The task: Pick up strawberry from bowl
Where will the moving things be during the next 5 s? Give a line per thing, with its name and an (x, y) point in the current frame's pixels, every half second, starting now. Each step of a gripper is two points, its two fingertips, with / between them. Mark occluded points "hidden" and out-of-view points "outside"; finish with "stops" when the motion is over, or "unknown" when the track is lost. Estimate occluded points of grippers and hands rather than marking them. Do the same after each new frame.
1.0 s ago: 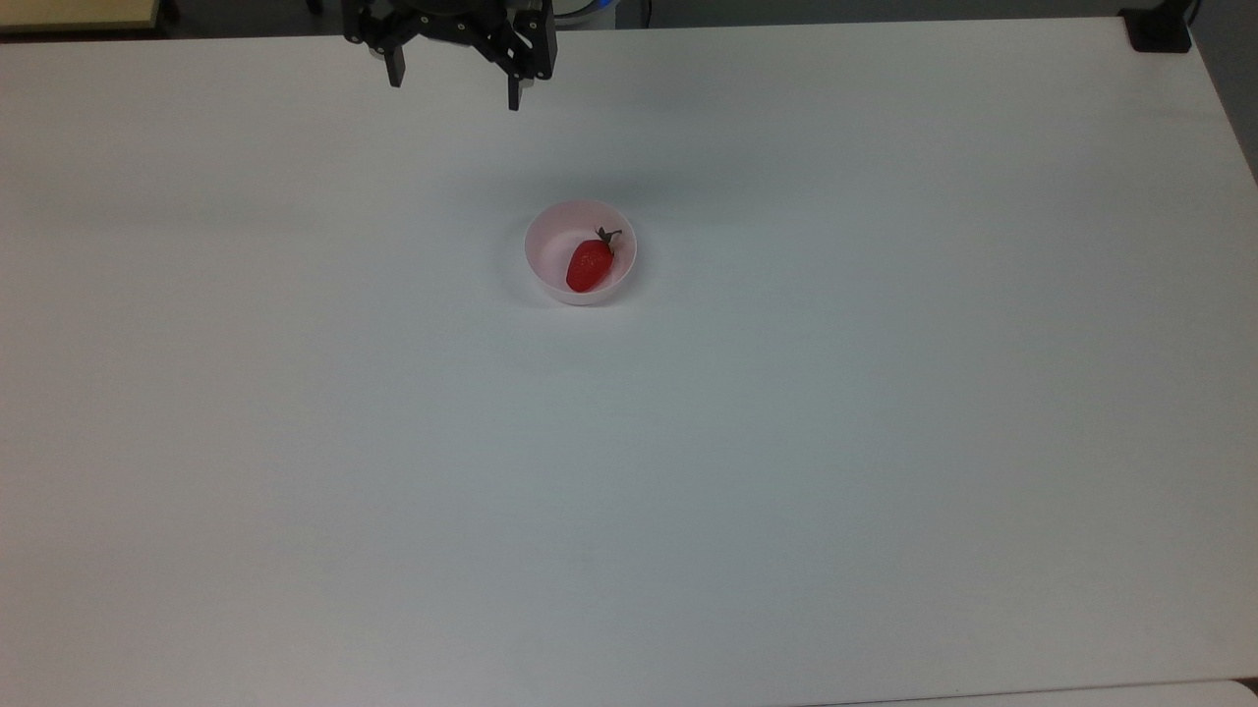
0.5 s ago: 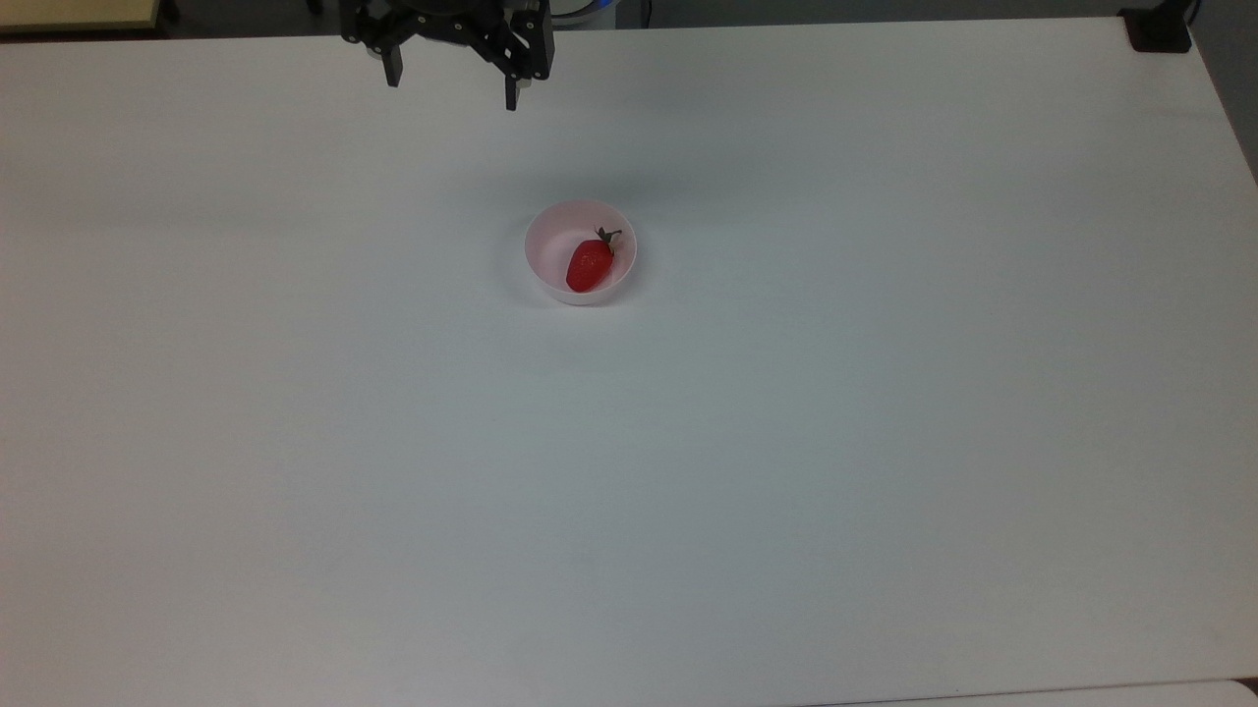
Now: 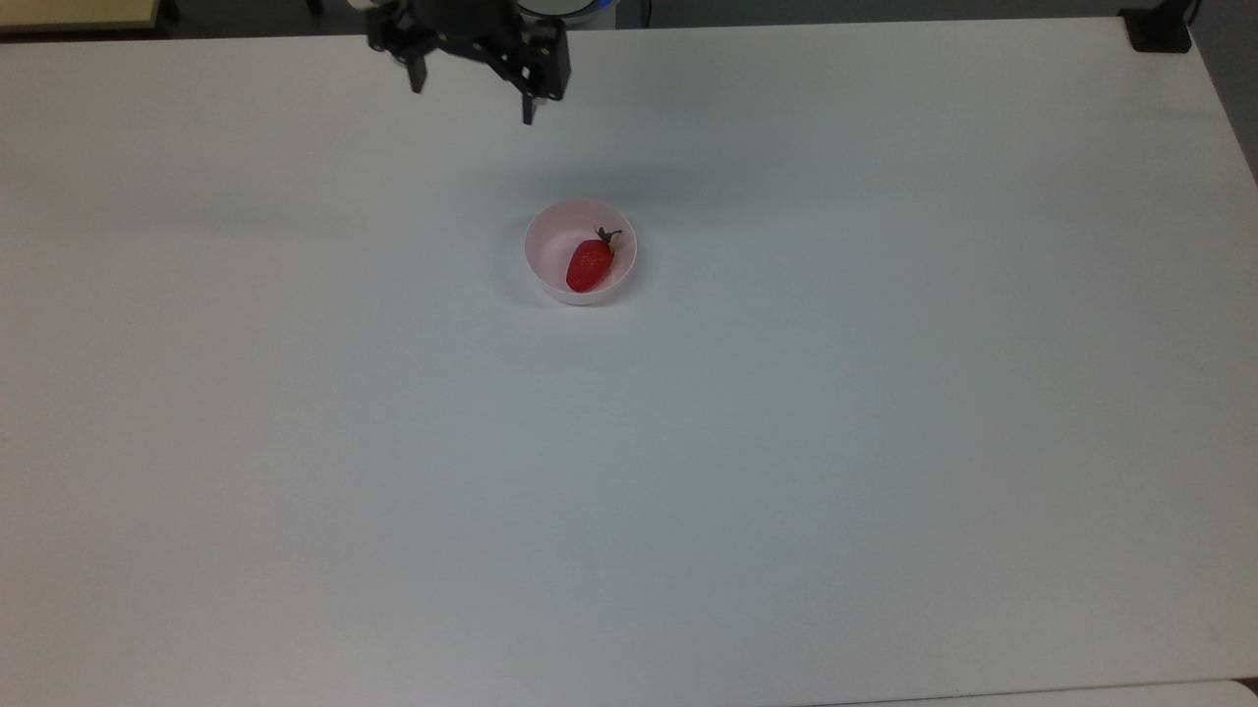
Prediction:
red strawberry: (592, 261) (592, 261) (592, 261) (591, 261) (586, 261) (576, 256) (564, 242) (422, 249) (333, 273) (305, 276) (299, 277)
gripper: (431, 87)/(532, 115) (536, 154)/(614, 187) (564, 210)/(618, 247) (567, 233)/(615, 269) (567, 244)/(613, 279) (570, 255)/(596, 275) (556, 235)/(585, 255) (414, 240)/(446, 260) (307, 246)/(363, 283) (349, 181)/(445, 211) (443, 64)/(553, 80)

